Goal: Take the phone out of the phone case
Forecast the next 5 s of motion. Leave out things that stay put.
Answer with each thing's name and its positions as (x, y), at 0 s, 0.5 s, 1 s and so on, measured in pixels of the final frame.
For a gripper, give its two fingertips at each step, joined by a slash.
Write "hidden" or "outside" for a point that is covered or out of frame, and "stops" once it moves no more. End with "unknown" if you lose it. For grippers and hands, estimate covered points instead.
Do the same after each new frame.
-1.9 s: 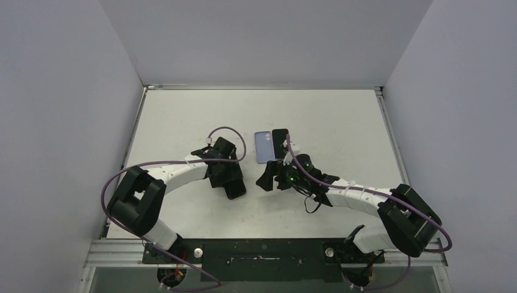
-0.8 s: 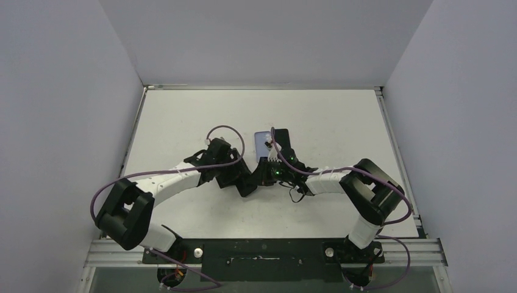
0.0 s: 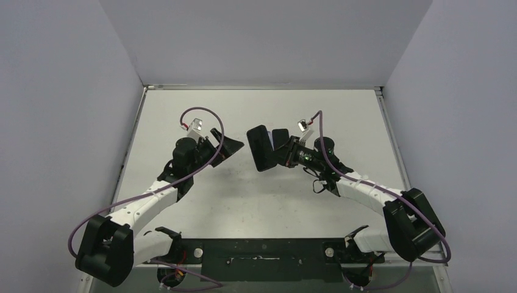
black phone: (262, 148) (258, 141) (255, 143) (250, 143) (246, 136) (246, 133) (246, 132) (248, 135) (246, 139) (250, 147) (250, 150)
black phone case: (262, 148) (258, 141) (255, 143) (250, 143) (246, 136) (246, 133) (246, 132) (248, 135) (246, 139) (250, 147) (250, 150)
robot's left gripper: (230, 152)/(243, 143) (245, 140)/(251, 137) (254, 140)/(255, 139) (252, 139)/(252, 138) (244, 132)/(245, 131) (244, 129)/(244, 128) (245, 129)/(245, 128) (249, 134)/(249, 132) (244, 136)/(245, 134) (250, 142)/(251, 143) (252, 146)/(253, 146)
robot's right gripper: (266, 155)/(268, 155) (264, 148)/(265, 147) (260, 151)/(261, 151) (260, 153)/(263, 150) (254, 156)/(259, 151) (250, 156)/(253, 152) (251, 153)/(252, 153) (253, 158)/(254, 156) (260, 166)/(264, 160) (261, 177)/(262, 162) (259, 177)/(258, 166)

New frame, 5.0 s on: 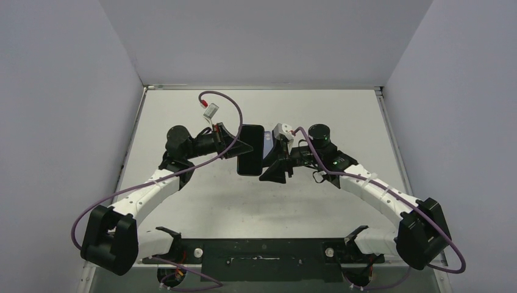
robot's left gripper: (252, 146)/(253, 146) (253, 143)/(254, 144) (254, 141)/(254, 142) (258, 149)/(258, 149) (255, 145)/(256, 146) (255, 141)/(255, 142) (256, 141)/(257, 142) (256, 142)/(257, 143) (256, 144)/(257, 144) (257, 143)/(257, 143) (255, 136)/(256, 136)
robot's right gripper: (259, 177)/(258, 166) (257, 175)/(257, 170) (256, 172)/(256, 168) (257, 155)/(257, 154) (264, 167)/(266, 152) (262, 175)/(261, 162) (259, 176)/(258, 166) (259, 175)/(258, 168) (258, 175)/(258, 170) (258, 172)/(258, 167) (259, 163)/(260, 159)

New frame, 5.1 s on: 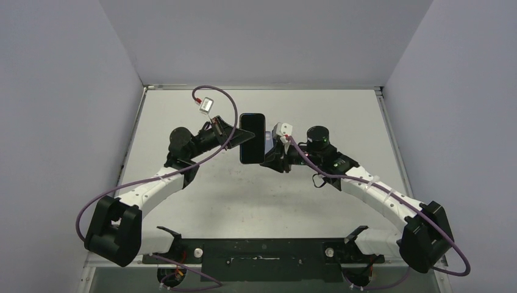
robot's left gripper: (255, 134)/(255, 134) (252, 133)/(253, 133) (251, 131)/(252, 130) (253, 129)/(253, 128) (252, 130)/(253, 129) (252, 129)/(252, 128) (253, 130)/(253, 129) (253, 130)/(254, 129) (252, 125)/(252, 124) (254, 123)/(254, 122) (260, 127)/(260, 126)
robot's right gripper: (260, 162)/(261, 158) (266, 156)/(274, 148) (263, 152)/(270, 151) (263, 151)/(269, 151) (264, 150)/(270, 150) (265, 150)/(272, 150) (265, 150)/(271, 151) (264, 150)/(270, 151) (263, 146)/(268, 147) (260, 150)/(264, 150) (258, 150)/(261, 151)

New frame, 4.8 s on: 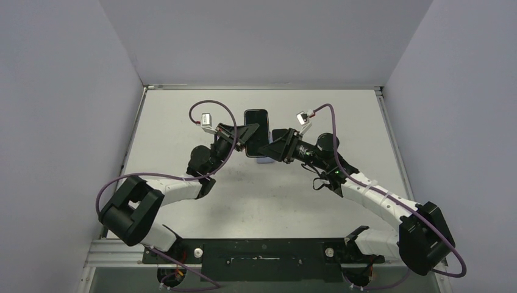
black phone: (257, 134) (258, 134) (254, 133) (258, 128) (261, 124) (260, 124) (260, 125) (259, 126) (260, 127) (260, 135) (264, 148)
robot's left gripper: (258, 125)/(258, 124) (260, 126)/(260, 125) (260, 133)/(262, 132) (247, 139)/(252, 140) (243, 148)/(250, 148) (244, 149)/(249, 148) (247, 151)/(252, 151) (250, 149)/(254, 149) (254, 142)/(255, 142) (255, 144)/(256, 144) (245, 130)/(245, 129)
robot's right gripper: (258, 149)/(262, 150) (258, 149)/(261, 149) (257, 147)/(258, 147) (262, 141)/(263, 142) (263, 138)/(264, 139) (265, 138)/(265, 138) (263, 139)/(264, 140) (262, 141)/(263, 141) (262, 144)/(263, 144) (263, 148)/(264, 149) (263, 165)/(264, 165)

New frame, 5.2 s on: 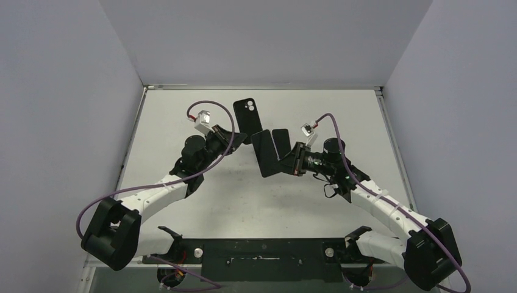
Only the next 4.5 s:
black phone: (267, 153) (289, 172) stops
black phone case: (248, 121) (252, 163) (255, 178) (262, 184) (267, 181) stops
robot's left gripper: (244, 134)/(245, 134) (245, 173)/(246, 173) (248, 187)/(250, 187) (254, 193)/(256, 192) (261, 191)/(262, 190) (262, 191)/(266, 188) (259, 189)/(274, 180) (258, 188)/(274, 179) (239, 179)/(257, 171) (182, 147)/(206, 141)
robot's right gripper: (271, 166)/(272, 166) (292, 183)/(294, 183) (291, 188)/(292, 189) (287, 184)/(292, 188) (287, 180)/(299, 185) (288, 182)/(300, 186) (295, 179)/(313, 183) (313, 161)/(335, 165) (346, 153)/(373, 162) (367, 152)/(397, 163)

